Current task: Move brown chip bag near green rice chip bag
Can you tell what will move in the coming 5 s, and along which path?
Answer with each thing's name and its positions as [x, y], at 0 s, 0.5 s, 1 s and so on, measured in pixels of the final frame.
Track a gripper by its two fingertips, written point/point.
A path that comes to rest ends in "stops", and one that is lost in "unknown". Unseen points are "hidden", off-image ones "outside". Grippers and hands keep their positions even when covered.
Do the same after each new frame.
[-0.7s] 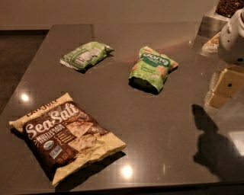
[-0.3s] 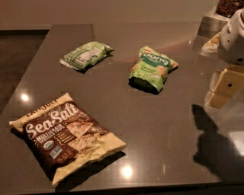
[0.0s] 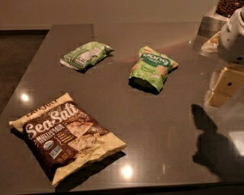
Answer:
brown sea salt chip bag: [66, 136] [66, 136] [66, 136] [66, 136] [66, 136] [65, 134] [63, 131] [70, 124] [93, 109] [117, 95] [131, 90]
robot gripper: [202, 48]/[209, 110] [182, 51]/[189, 114] [151, 61]/[157, 126] [118, 75]/[125, 143] [95, 91]/[105, 159] [91, 103]/[99, 157] [87, 116]/[92, 155] [91, 120]/[94, 147] [113, 108]/[115, 126] [134, 95]/[136, 108] [150, 89]/[152, 101]

